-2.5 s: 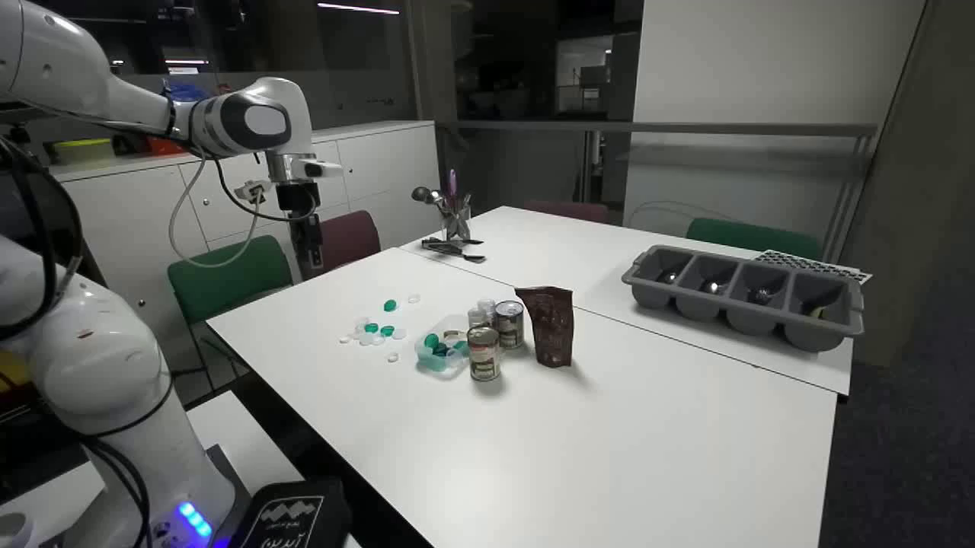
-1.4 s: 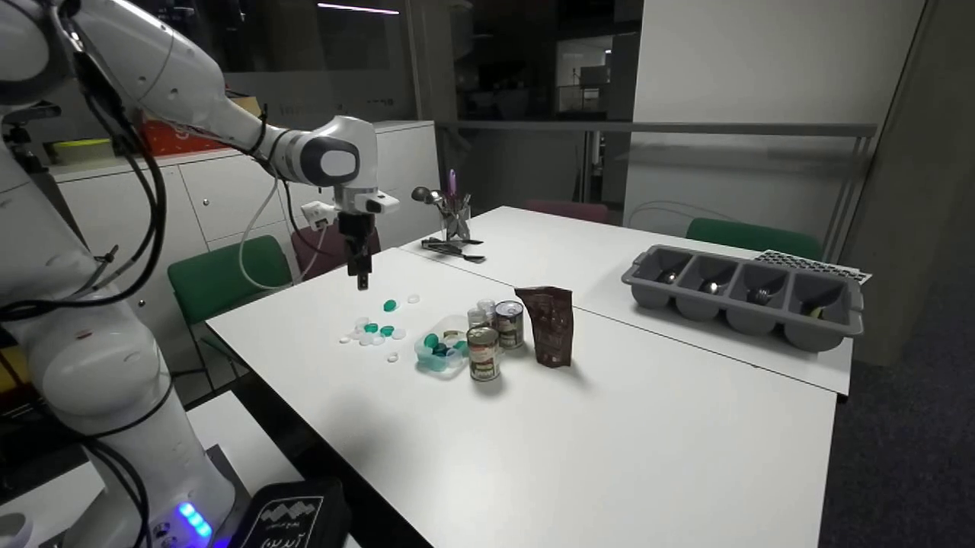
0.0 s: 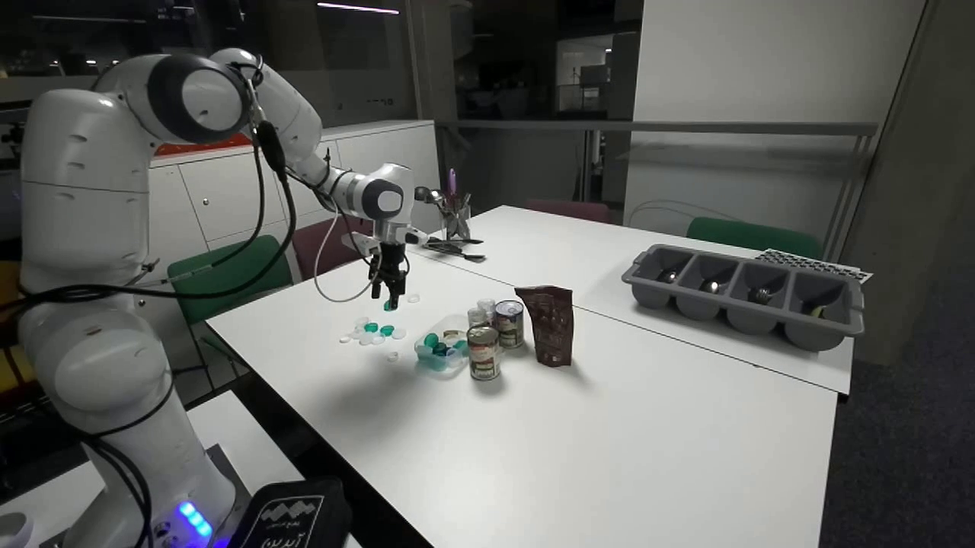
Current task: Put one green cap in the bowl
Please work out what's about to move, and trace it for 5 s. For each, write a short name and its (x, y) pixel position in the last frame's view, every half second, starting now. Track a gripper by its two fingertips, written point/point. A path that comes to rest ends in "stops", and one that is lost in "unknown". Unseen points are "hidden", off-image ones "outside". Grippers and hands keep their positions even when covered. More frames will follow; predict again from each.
gripper: (393, 310)/(377, 300) (404, 315)/(385, 305) (406, 317)/(386, 308) (401, 325)/(381, 316) (395, 325)/(375, 317) (401, 334)/(381, 326) (400, 341)/(386, 335) (394, 338)/(393, 337) (394, 337)/(394, 337) (393, 333)/(392, 333) (397, 332)/(386, 327)

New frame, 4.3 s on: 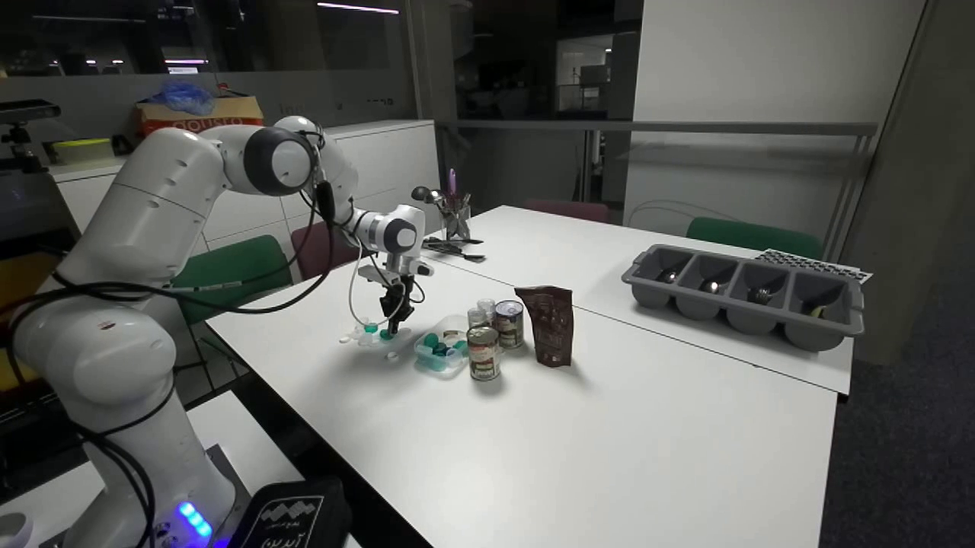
gripper: (393, 335)/(393, 335) (395, 332)/(387, 328) (400, 331)/(384, 325) (398, 334)/(386, 328) (399, 339)/(388, 333) (394, 338)/(393, 338) (394, 335)/(393, 335) (390, 330)/(390, 330) (384, 321)/(384, 321) (378, 316)/(378, 315) (394, 324)/(394, 324)

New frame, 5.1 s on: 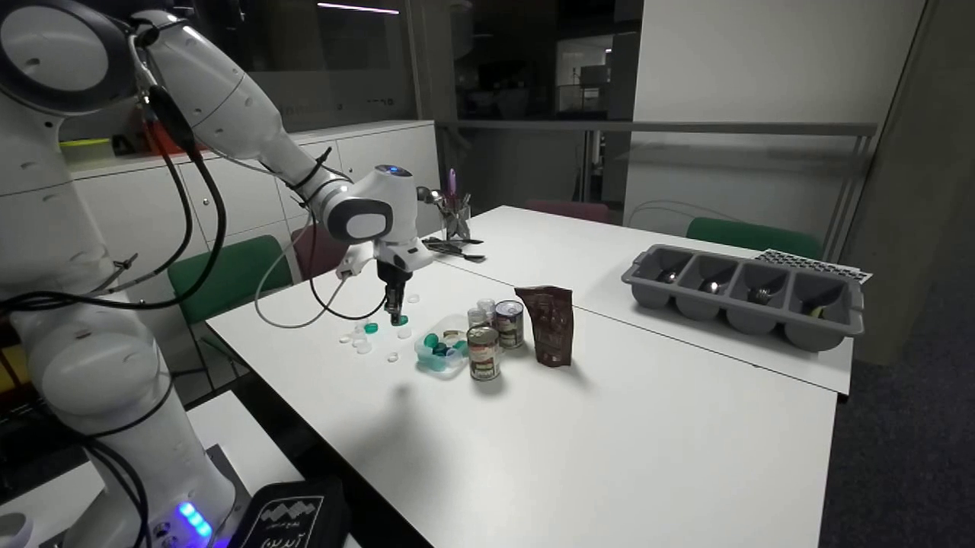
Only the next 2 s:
green bottle cap: (401, 320) (413, 310) (427, 292) (443, 344) (442, 346)
gripper: (398, 323)/(398, 323) (411, 314)/(411, 313) (423, 295)/(424, 295) (429, 304)/(430, 294) (394, 311)/(390, 295)

